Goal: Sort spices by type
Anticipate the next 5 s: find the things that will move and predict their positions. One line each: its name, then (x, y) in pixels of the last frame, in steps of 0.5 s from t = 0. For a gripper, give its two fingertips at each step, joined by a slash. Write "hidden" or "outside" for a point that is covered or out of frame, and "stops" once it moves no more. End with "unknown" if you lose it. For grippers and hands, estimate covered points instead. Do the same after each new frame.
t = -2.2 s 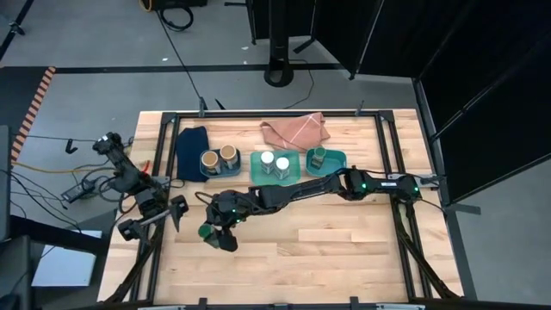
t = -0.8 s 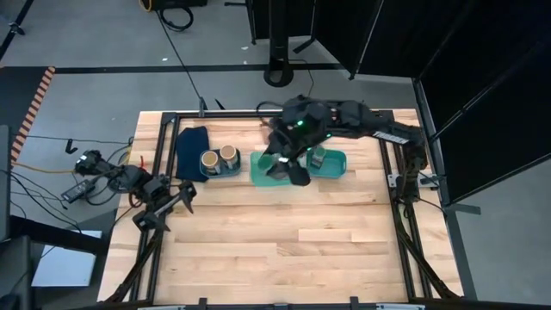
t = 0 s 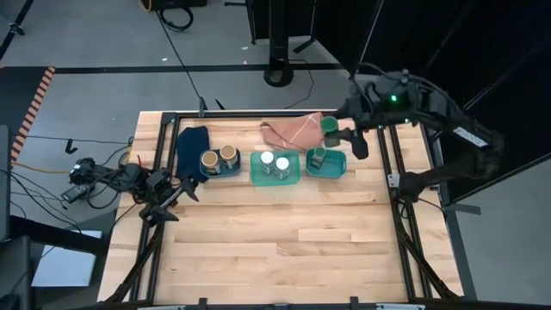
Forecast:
green-lidded spice jar: (330, 132) (331, 151) (346, 145) (342, 150) (338, 155) (333, 155) (327, 155) (329, 152) (328, 148) (329, 150) (332, 153)
robot's left gripper: (198, 201)/(178, 220) (201, 195)/(182, 214) (203, 191)/(186, 210) (206, 189)/(191, 208) (206, 189)/(191, 208) (209, 187)/(195, 206) stops
robot's right gripper: (324, 135)/(323, 121) (326, 150)/(327, 139) (342, 141)/(349, 134) (346, 140)/(355, 136) (333, 152)/(342, 146) (325, 158)/(334, 150) (320, 153)/(328, 146) (323, 150)/(331, 143) (322, 147)/(330, 140) (321, 145)/(329, 138) (327, 142)/(336, 135)

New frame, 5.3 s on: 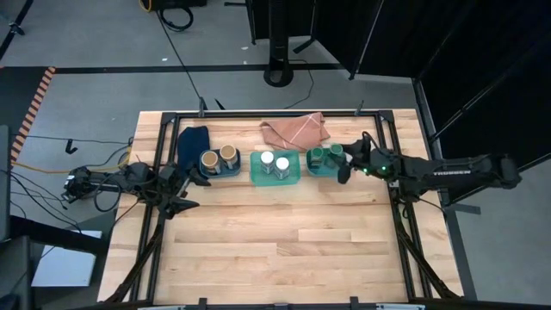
robot's right gripper: (328, 153)/(335, 145) (330, 157)/(334, 148) (337, 142)/(344, 138) (337, 143)/(346, 141) (333, 145)/(342, 143) (333, 148)/(343, 146) (330, 151)/(340, 149) (330, 147)/(340, 145) (330, 147)/(340, 145) (327, 149)/(337, 147) (320, 151)/(331, 148)

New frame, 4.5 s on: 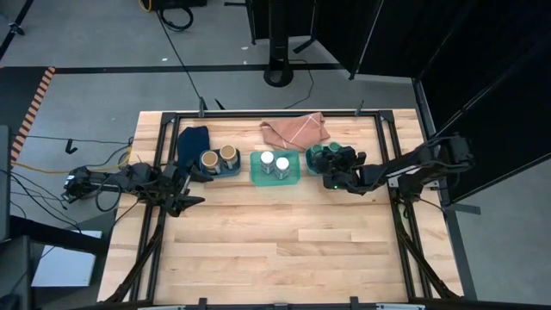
robot's right gripper: (327, 149)/(337, 147) (320, 151)/(331, 148) (319, 153)/(331, 149) (320, 151)/(334, 147) (324, 146)/(338, 142) (331, 138)/(344, 133) (348, 141)/(349, 141) (339, 148)/(339, 148) (333, 149)/(333, 149) (324, 162)/(324, 162) (322, 170)/(322, 170)

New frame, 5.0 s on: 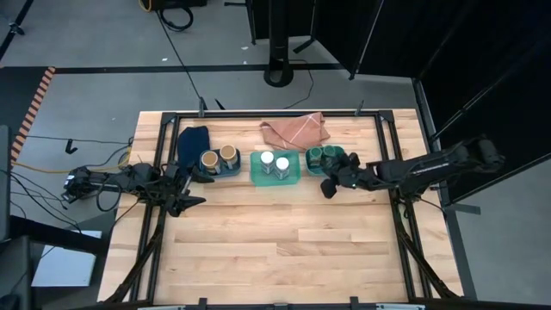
robot's right gripper: (322, 170)/(322, 170) (328, 170)/(328, 170) (325, 165)/(325, 165) (327, 179)/(327, 179) (329, 166)/(329, 166) (326, 161)/(326, 161) (327, 167)/(327, 167) (321, 169)/(321, 169) (315, 167)/(315, 167) (318, 171)/(318, 171) (310, 182)/(310, 182)

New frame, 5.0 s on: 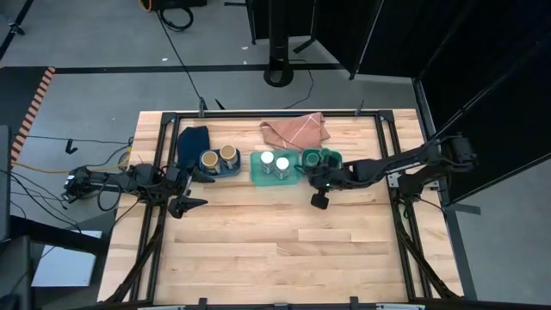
robot's left gripper: (215, 182)/(207, 202) (215, 182)/(207, 202) (215, 182)/(207, 202) (215, 182)/(206, 201) (207, 176)/(194, 193) (188, 168)/(165, 179) (133, 198)/(106, 213) (173, 187)/(151, 208) (204, 190)/(189, 210) (209, 198)/(196, 219) (216, 173)/(215, 194)
robot's right gripper: (310, 182)/(310, 182) (310, 171)/(310, 171) (312, 165)/(312, 165) (302, 166)/(302, 166) (341, 143)/(342, 142) (387, 133)/(387, 133) (411, 126)/(411, 125) (381, 145)/(381, 144) (359, 165)/(359, 164) (352, 173)/(352, 172) (347, 172)/(347, 171)

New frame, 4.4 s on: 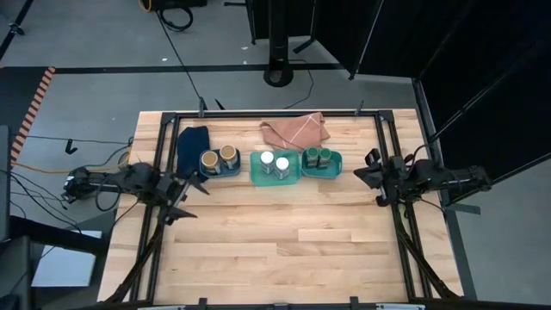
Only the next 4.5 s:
robot's left gripper: (209, 194)/(196, 216) (216, 172)/(215, 193) (217, 177)/(214, 198) stops
robot's right gripper: (354, 172)/(353, 171) (348, 172)/(348, 171) (344, 176)/(344, 175) (344, 186)/(344, 185) stops

